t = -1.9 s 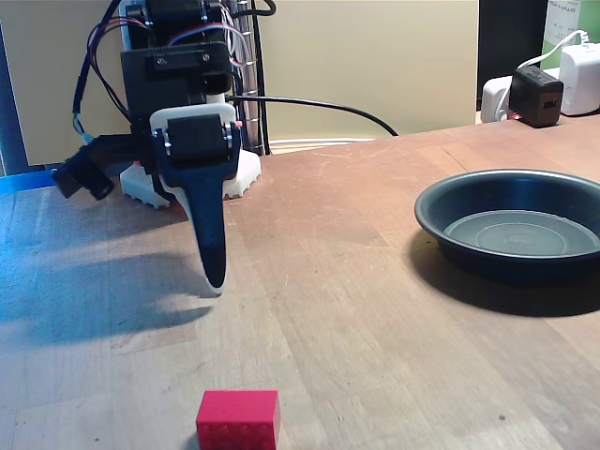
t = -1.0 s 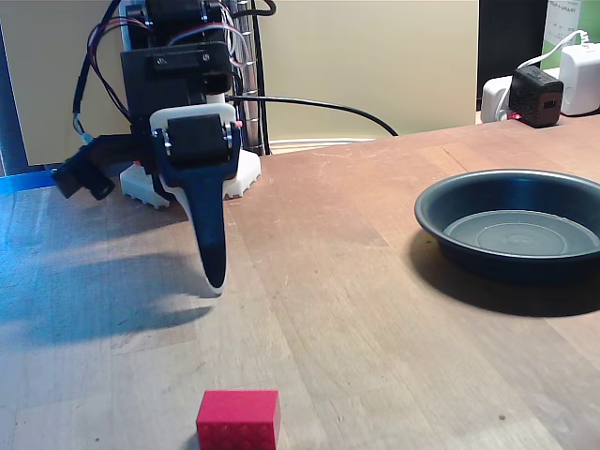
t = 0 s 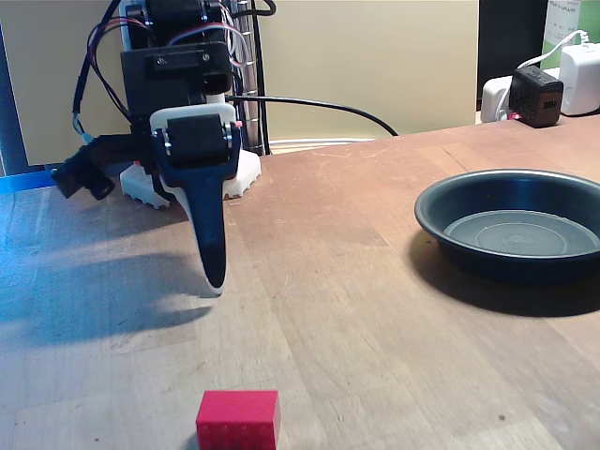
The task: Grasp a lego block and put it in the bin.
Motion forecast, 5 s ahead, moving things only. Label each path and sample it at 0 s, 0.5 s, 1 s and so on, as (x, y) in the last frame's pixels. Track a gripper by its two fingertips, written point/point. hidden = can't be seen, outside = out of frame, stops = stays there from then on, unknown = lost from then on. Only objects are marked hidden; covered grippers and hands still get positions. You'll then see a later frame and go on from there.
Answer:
black and white gripper: (217, 292)/(217, 285) (217, 292)/(217, 285) (217, 292)/(217, 285) (219, 268)/(220, 267) (222, 228)/(226, 238) (236, 248)/(244, 266) (258, 309)/(271, 334) (231, 352)/(248, 386) (212, 362)/(234, 403) (230, 372)/(256, 414) (241, 394)/(268, 443)

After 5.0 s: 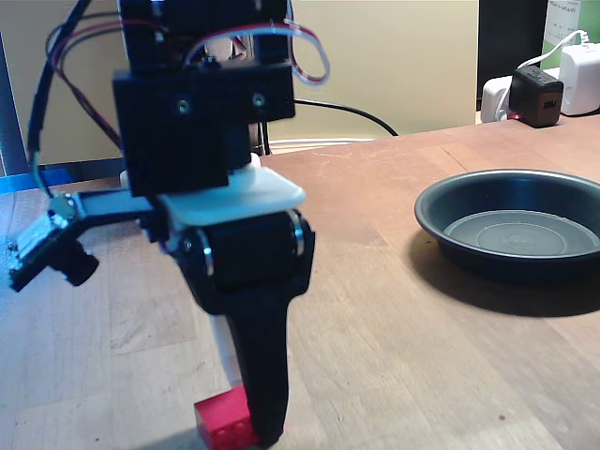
red lego block: (236, 418) (237, 413) (236, 410) (222, 320) (302, 228) (396, 184) (447, 176) (498, 176) (524, 195) (523, 208) (528, 229)
black and white gripper: (241, 394)/(268, 443) (237, 393)/(259, 427) (236, 389)/(258, 423) (223, 301)/(243, 332) (302, 212)/(322, 235) (395, 171)/(414, 188) (446, 164)/(467, 180) (496, 164)/(519, 180) (521, 183)/(545, 199) (518, 192)/(543, 208) (518, 192)/(543, 205)

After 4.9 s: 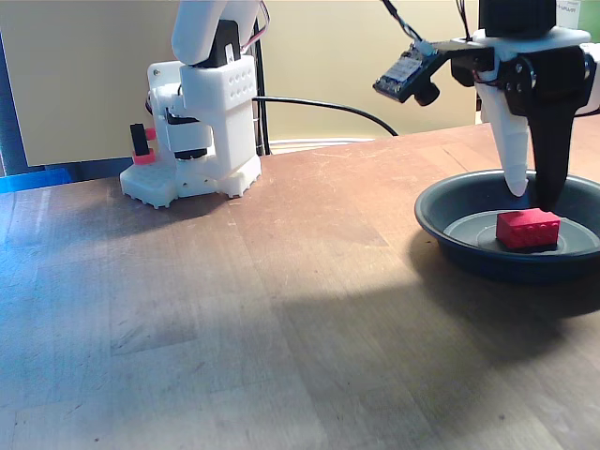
black and white gripper: (518, 194)/(547, 209) (516, 183)/(529, 187) (383, 160)/(397, 161) (309, 206)/(321, 206) (247, 246)/(256, 245) (229, 265)/(235, 263) (212, 284)/(214, 281) (215, 292)/(216, 287) stops

